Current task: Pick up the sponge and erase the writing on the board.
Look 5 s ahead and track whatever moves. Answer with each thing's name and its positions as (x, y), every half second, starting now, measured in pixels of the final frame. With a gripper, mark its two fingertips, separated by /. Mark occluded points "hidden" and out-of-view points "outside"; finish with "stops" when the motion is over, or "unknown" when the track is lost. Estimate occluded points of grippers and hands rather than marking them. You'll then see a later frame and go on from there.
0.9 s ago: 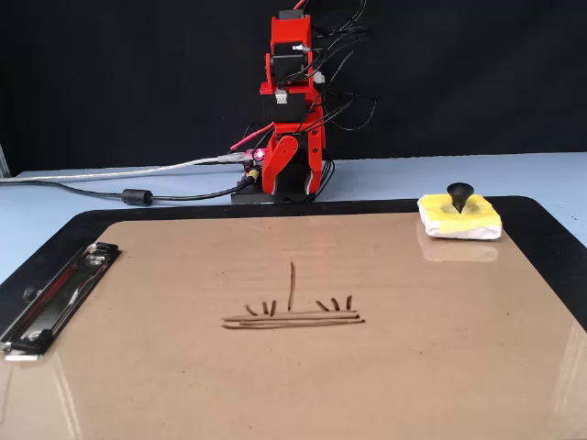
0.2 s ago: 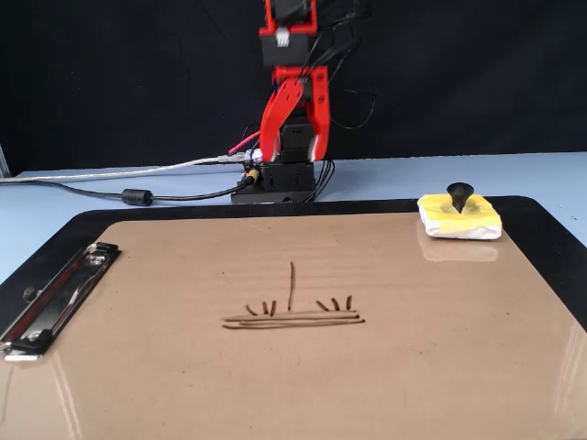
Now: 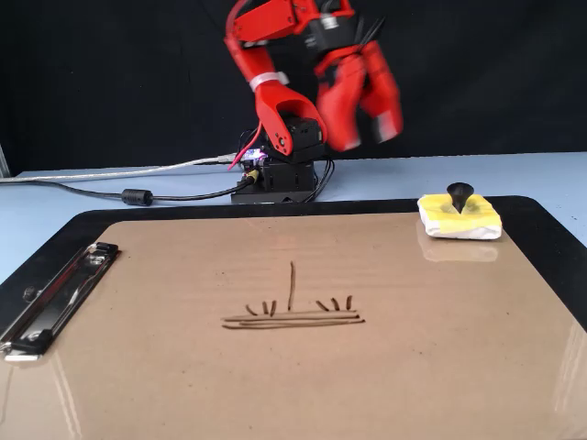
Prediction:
yellow and white sponge with black knob: (460, 215) (460, 215) (460, 215) (428, 209) (298, 187) (263, 251) (247, 282) (238, 317) (264, 294) (288, 259) (300, 237)
red robot gripper: (348, 148)/(386, 139) (446, 191)/(471, 173) (458, 216)/(480, 196) (426, 209)/(444, 197) (279, 184)/(307, 182) (239, 248)/(272, 250) (221, 279)/(253, 282) (211, 322)/(237, 324) (245, 301)/(269, 301) (273, 265)/(296, 265) (288, 243)/(308, 241)

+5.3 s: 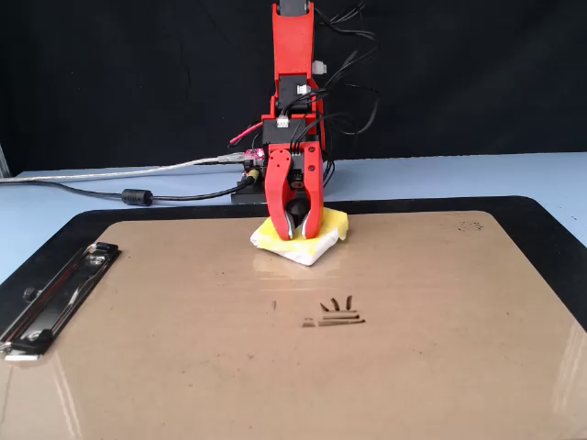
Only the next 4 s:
yellow and white sponge with black knob: (299, 233) (311, 291) (329, 276) (329, 256) (291, 263) (287, 262) (400, 209) (471, 204) (473, 215)
red robot gripper: (287, 239)/(307, 237) (301, 300)/(326, 298) (321, 285)/(346, 281) (322, 265)/(343, 263) (277, 272)/(298, 271) (271, 273)/(297, 271) (403, 216)/(424, 208) (438, 176)/(469, 163) (375, 140)/(422, 126)

